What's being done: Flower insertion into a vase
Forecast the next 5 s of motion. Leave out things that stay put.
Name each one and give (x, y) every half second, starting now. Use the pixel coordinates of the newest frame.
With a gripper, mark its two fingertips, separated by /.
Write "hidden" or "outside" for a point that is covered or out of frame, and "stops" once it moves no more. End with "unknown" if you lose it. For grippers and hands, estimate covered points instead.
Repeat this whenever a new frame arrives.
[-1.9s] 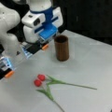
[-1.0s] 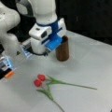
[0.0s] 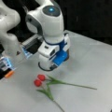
robot gripper: (53, 64)/(60, 56) (56, 70)/(62, 62) (59, 76)/(65, 68) (61, 81)/(67, 72) (62, 83)/(68, 74) (62, 83)/(68, 75) (62, 84)/(68, 76) (61, 85)/(68, 76) (61, 85)/(68, 76) (62, 85)/(68, 77) (62, 86)/(69, 77)

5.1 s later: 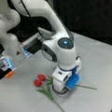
red tulip: (65, 83) (65, 83) (67, 84) (67, 84) (68, 83) (69, 83) (70, 77) (68, 69) (63, 53) (57, 37) (54, 25)
robot gripper: (62, 86)/(69, 78) (62, 87)/(68, 79) (64, 84)/(65, 83) (64, 84)/(65, 82) (65, 83)/(66, 82) (66, 82)/(67, 81) (66, 76)/(67, 75) (64, 68)/(65, 67) (59, 52)/(60, 51) (54, 37)/(55, 35) (51, 25)/(52, 23)

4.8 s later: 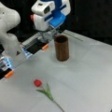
red tulip: (54, 28) (53, 22) (51, 16) (49, 14) (47, 12) (43, 12) (42, 12) (45, 13) (47, 14) (48, 17) (51, 21)
robot gripper: (51, 27)/(53, 26) (50, 21)/(51, 20) (49, 16)/(50, 15) (46, 14)/(47, 12) (44, 12)/(45, 11) (41, 12)/(42, 10) (41, 12)/(42, 11) (44, 13)/(45, 12) (46, 14)/(47, 14) (47, 17)/(49, 16) (50, 21)/(51, 20)

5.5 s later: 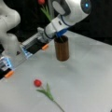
red tulip: (53, 25) (54, 29) (55, 31) stops
robot gripper: (52, 25)/(53, 24) (52, 29)/(56, 26) (52, 32)/(59, 27) (52, 33)/(61, 26) (53, 33)/(61, 27) (54, 33)/(62, 27) (54, 33)/(62, 27) (60, 36)/(67, 29) (65, 38)/(72, 31) (60, 42)/(68, 35) (50, 54)/(58, 47)

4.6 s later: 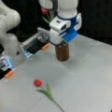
robot gripper: (59, 43)/(67, 36) (48, 58)/(56, 50) (37, 75)/(47, 67) (34, 87)/(44, 79) (37, 93)/(47, 84) (41, 98)/(50, 88) (43, 99)/(53, 89) (44, 100)/(54, 91) (45, 101)/(54, 92) (47, 99)/(50, 96) (47, 96)/(48, 94)

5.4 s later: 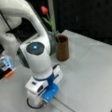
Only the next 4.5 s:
red tulip: (54, 97) (56, 83) (56, 69) (56, 60) (55, 55) (54, 47) (56, 37) (53, 29) (47, 22) (43, 22)
robot gripper: (47, 93)/(48, 92) (48, 79)/(49, 78) (49, 65)/(50, 64) (48, 56)/(50, 55) (47, 51)/(49, 50) (47, 43)/(49, 42) (50, 35)/(51, 33) (47, 26)/(48, 25) (41, 19)/(42, 18) (37, 19)/(38, 18)

